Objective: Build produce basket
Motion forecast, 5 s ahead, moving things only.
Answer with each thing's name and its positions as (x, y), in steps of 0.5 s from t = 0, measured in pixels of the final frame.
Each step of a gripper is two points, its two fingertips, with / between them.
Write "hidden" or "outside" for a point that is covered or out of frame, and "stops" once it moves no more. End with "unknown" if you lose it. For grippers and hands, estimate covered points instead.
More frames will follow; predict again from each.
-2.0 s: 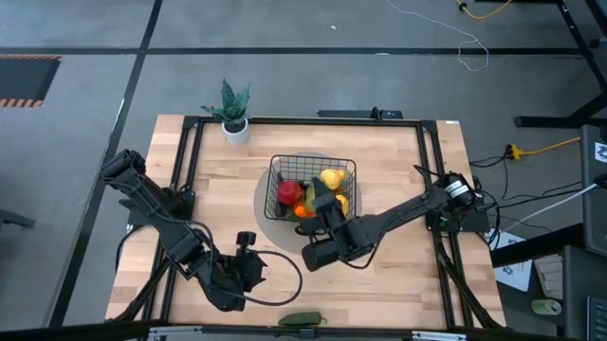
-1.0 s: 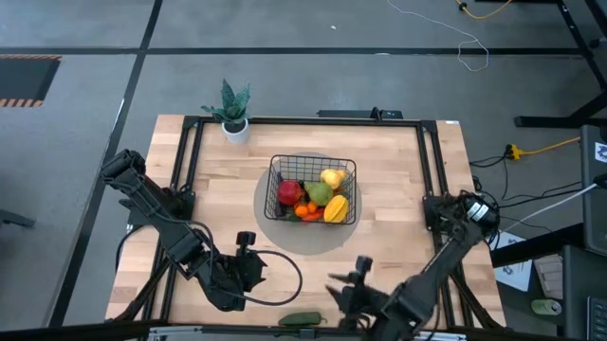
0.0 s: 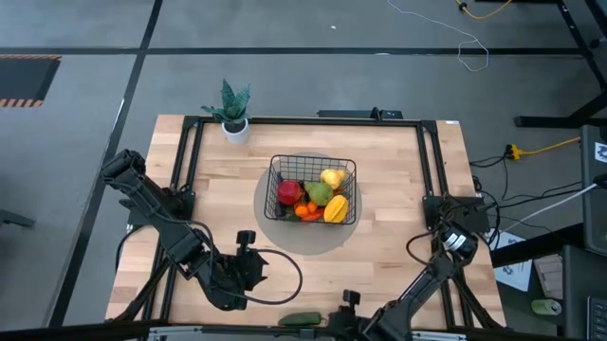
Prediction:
green cucumber: (301, 319) (301, 319) (301, 319) (298, 310) (295, 300) (301, 279) (308, 256) (311, 243) (331, 219) (328, 188) (316, 181)
robot's right gripper: (327, 326)/(328, 317) (326, 323)/(328, 314) (322, 320)/(324, 311) (322, 319)/(323, 312) (318, 307)/(318, 306) (321, 280)/(321, 280) (333, 262)/(333, 262) (337, 248)/(337, 248) (357, 226)/(357, 226) (365, 196)/(365, 196) (341, 199)/(341, 199)

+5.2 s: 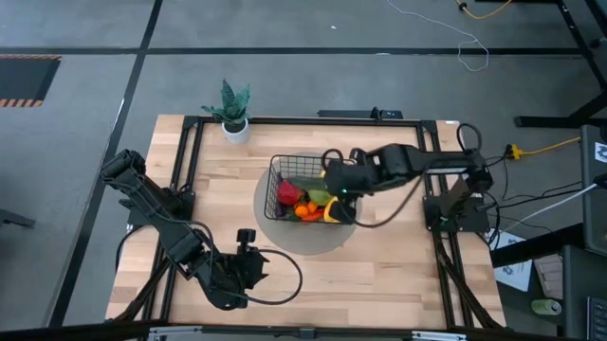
green cucumber: (308, 184) (304, 179) (289, 178) stops
robot's left gripper: (270, 263)/(269, 274) (270, 263)/(269, 274) (270, 263)/(269, 274) (270, 263)/(269, 274) (273, 264)/(272, 275) (272, 264)/(271, 275) (270, 262)/(269, 273) (271, 262)/(269, 273) (271, 262)/(270, 273) (272, 259)/(271, 270) (279, 248)/(279, 259)
robot's right gripper: (337, 190)/(337, 190) (333, 183)/(333, 183) (332, 178)/(333, 173) (337, 183)/(339, 177) (345, 203)/(346, 197) (370, 215)/(370, 208) (385, 215)/(385, 209) (401, 195)/(400, 191) (389, 192)/(389, 188) (385, 185)/(386, 182) (382, 201)/(381, 195)

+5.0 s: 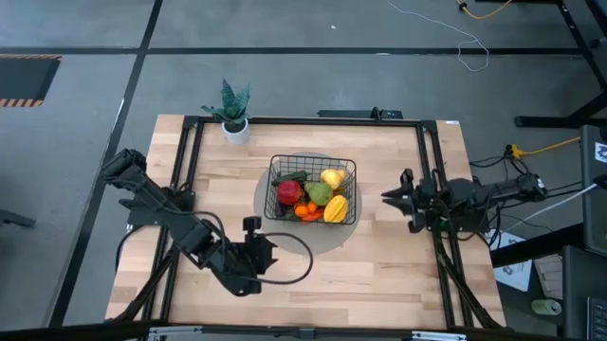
robot's left gripper: (279, 248)/(279, 259) (281, 244)/(281, 255) (280, 245)/(280, 255) (275, 239)/(275, 249) (265, 208)/(265, 217) (245, 200)/(243, 208) (236, 197)/(234, 206) (239, 192)/(238, 200) (242, 194)/(241, 202) (242, 188)/(242, 196) (242, 188)/(242, 196)

